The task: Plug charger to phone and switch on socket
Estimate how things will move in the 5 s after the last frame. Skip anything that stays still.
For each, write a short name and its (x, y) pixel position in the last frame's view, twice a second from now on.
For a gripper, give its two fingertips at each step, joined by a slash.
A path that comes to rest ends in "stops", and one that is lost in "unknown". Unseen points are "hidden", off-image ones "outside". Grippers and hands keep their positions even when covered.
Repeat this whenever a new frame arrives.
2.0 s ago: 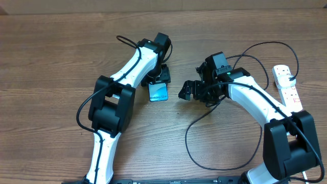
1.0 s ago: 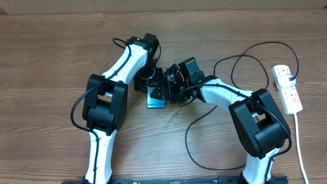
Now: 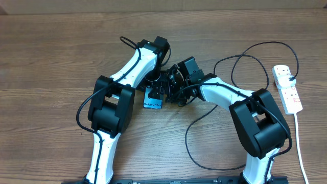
Galaxy S24+ phone: (155, 91) (155, 91) (157, 93) (156, 93) (154, 92) (153, 92) (154, 92) (156, 92) (155, 89) (155, 85) (155, 84)
robot's left gripper: (144, 91)/(166, 90) (147, 90)/(163, 90) (151, 93)/(165, 91) (153, 92)/(167, 89) (148, 93)/(167, 86) (153, 94)/(168, 82) (154, 86)/(164, 71) (163, 80)/(165, 61) (163, 77)/(164, 64) (161, 72)/(161, 68) (164, 73)/(164, 73)
robot's right gripper: (151, 97)/(166, 100) (151, 98)/(166, 101) (150, 98)/(166, 101) (149, 95)/(162, 97) (155, 96)/(155, 96) (155, 99)/(155, 99) (155, 98)/(155, 98) (158, 101)/(158, 101) (158, 96)/(158, 96) (156, 92)/(156, 92) (154, 85)/(157, 91)

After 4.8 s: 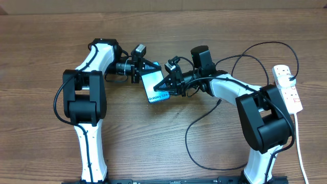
Galaxy S24+ phone: (155, 83) (156, 87) (153, 90) (154, 96) (157, 101) (157, 100) (158, 99) stops
robot's left gripper: (161, 70)/(161, 70) (162, 74)/(162, 74) (160, 76)/(160, 76) (163, 84)/(163, 84) (168, 88)/(168, 88) (168, 88)/(168, 88) (168, 88)/(168, 88) (169, 85)/(169, 85) stops
robot's right gripper: (156, 90)/(156, 91) (157, 75)/(162, 83) (174, 73)/(182, 81) (180, 84)/(195, 90) (188, 97)/(207, 103) (191, 100)/(211, 106) (202, 101)/(223, 108) (217, 105)/(231, 111) (217, 103)/(226, 107) (219, 106)/(221, 108) (219, 106)/(219, 106)

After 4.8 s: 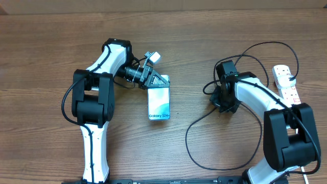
Galaxy S24+ phone: (158, 98) (160, 96) (161, 90) (158, 86) stops
black charger cable plug: hidden hidden (195, 107) (184, 110) (174, 109) (167, 108) (165, 109) stops
robot's left gripper: (169, 85)/(169, 85) (169, 83)/(169, 83) (168, 75)/(168, 75) (164, 69)/(164, 69) stops
robot's right gripper: (218, 106)/(221, 107) (218, 106)/(218, 106) (192, 112)/(192, 112) (185, 115)/(185, 115) (170, 115)/(170, 115) (169, 114)/(169, 114) (165, 117)/(165, 117) (165, 116)/(165, 116) (164, 115)/(164, 115) (167, 112)/(167, 112) (167, 112)/(167, 112)

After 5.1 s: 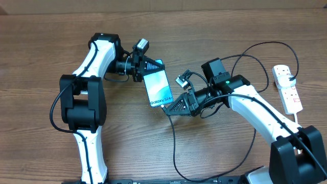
Galaxy S24+ phone: (157, 83) (157, 83) (156, 84) (151, 83) (141, 84) (131, 86) stops
black charger cable plug: (164, 109) (165, 109) (164, 108) (156, 110) hidden hidden hidden hidden hidden hidden hidden
robot's left gripper: (164, 68)/(164, 68) (164, 69)/(164, 69) (164, 69)/(164, 69) (159, 69)/(159, 68) (143, 73)/(143, 73) (134, 75)/(134, 75) stops
robot's right gripper: (167, 112)/(167, 112) (171, 110)/(171, 110) (172, 108)/(172, 108) (178, 111)/(184, 112) (164, 123)/(178, 120) (170, 123)/(170, 123) (209, 108)/(209, 108) (204, 102)/(217, 102) (209, 96)/(216, 97) (209, 95)/(214, 95) (210, 96)/(211, 96)

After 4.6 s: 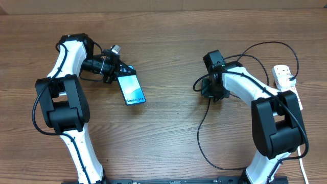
Galaxy S24+ phone: (131, 86) (131, 86) (132, 84) (141, 78) (146, 76) stops
black charger cable plug: hidden hidden (190, 96) (171, 102) (156, 103) (155, 100) stops
robot's left gripper: (134, 74)/(134, 74) (134, 74)/(134, 74) (136, 72)/(136, 72) (144, 60)/(144, 60) (150, 60)/(150, 60) stops
robot's right gripper: (208, 94)/(213, 95) (211, 96)/(211, 96) (196, 99)/(196, 99) (167, 103)/(167, 103) (157, 106)/(157, 106) (156, 101)/(156, 101) (156, 101)/(156, 101) (155, 101)/(155, 101) (155, 101)/(155, 101) stops

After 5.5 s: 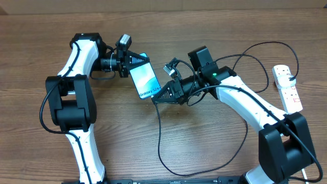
Galaxy S24+ phone: (144, 76) (144, 76) (148, 80) (146, 82) (144, 84) (144, 84) (144, 84) (145, 81) (147, 77) (149, 78) (150, 78)
black charger cable plug: (153, 100) (154, 99) (169, 102) hidden hidden hidden hidden hidden (181, 100) (173, 102) (164, 103)
robot's left gripper: (149, 62)/(149, 62) (149, 62)/(149, 62) (154, 64)/(154, 64) (150, 69)/(151, 69) (150, 71)/(150, 71) (150, 71)/(150, 71) (150, 71)/(150, 71) (150, 71)/(150, 71) (152, 62)/(152, 62) (154, 62)/(154, 62) (156, 63)/(156, 63)
robot's right gripper: (155, 99)/(155, 99) (156, 99)/(156, 99) (163, 103)/(163, 103) (218, 98)/(218, 98) (217, 100)/(225, 101) (214, 105)/(224, 109) (217, 107)/(217, 107) (200, 105)/(200, 105) (181, 109)/(181, 109) (162, 113)/(162, 113) (162, 113)/(162, 113)

